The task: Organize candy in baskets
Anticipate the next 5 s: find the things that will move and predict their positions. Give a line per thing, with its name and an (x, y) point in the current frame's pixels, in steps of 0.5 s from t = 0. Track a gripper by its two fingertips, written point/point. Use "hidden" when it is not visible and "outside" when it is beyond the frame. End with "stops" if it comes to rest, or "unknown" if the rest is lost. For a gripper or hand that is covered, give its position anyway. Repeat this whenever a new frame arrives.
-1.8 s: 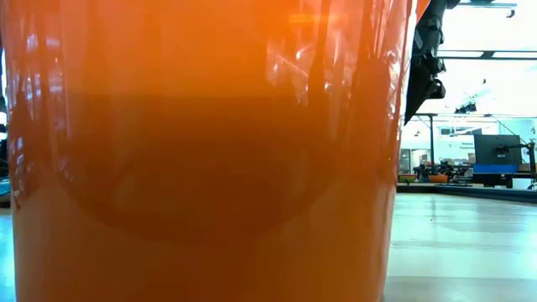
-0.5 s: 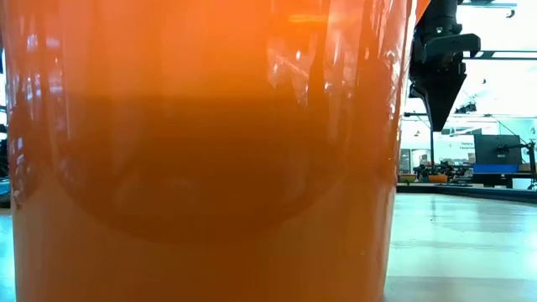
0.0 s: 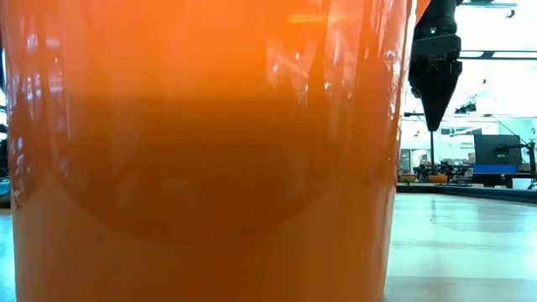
black robot gripper: (434, 131)/(430, 131) (430, 131)/(425, 130) (423, 130)/(419, 130) (418, 131)/(414, 131) (412, 134)/(408, 133) (409, 136)/(405, 136) (409, 138)/(405, 137) (409, 138)/(405, 137) (408, 137)/(403, 136) (405, 135)/(401, 134) (402, 133)/(399, 132)

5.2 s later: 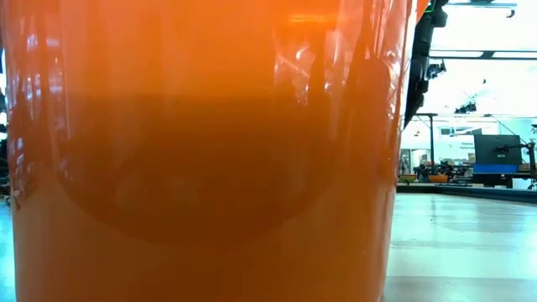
black robot gripper: (401, 132)/(398, 132) (401, 132)/(398, 132) (401, 132)/(398, 132) (401, 133)/(398, 132) (402, 133)/(398, 133) (404, 134)/(401, 134) (417, 135)/(413, 134) (429, 136)/(425, 135) (429, 136)/(424, 135) (423, 136)/(418, 135) (422, 136)/(417, 135)

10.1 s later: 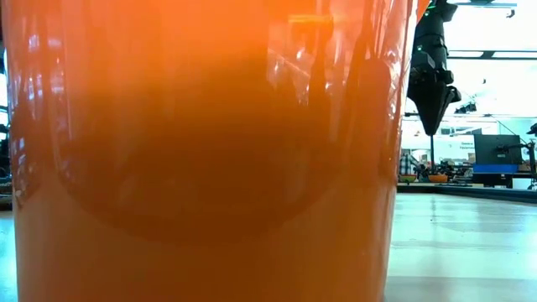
black robot gripper: (433, 135)/(428, 135) (429, 135)/(424, 135) (429, 136)/(424, 135) (429, 136)/(424, 135) (429, 136)/(424, 135) (429, 136)/(424, 135) (429, 136)/(424, 135) (425, 136)/(420, 135) (419, 136)/(414, 135) stops

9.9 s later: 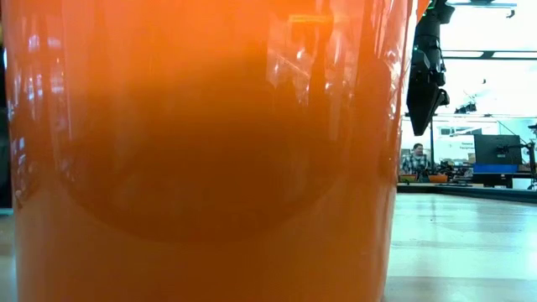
black robot gripper: (421, 135)/(416, 135) (428, 135)/(423, 135) (461, 133)/(456, 133) (481, 127)/(476, 127) (492, 100)/(486, 100) outside outside outside outside outside outside

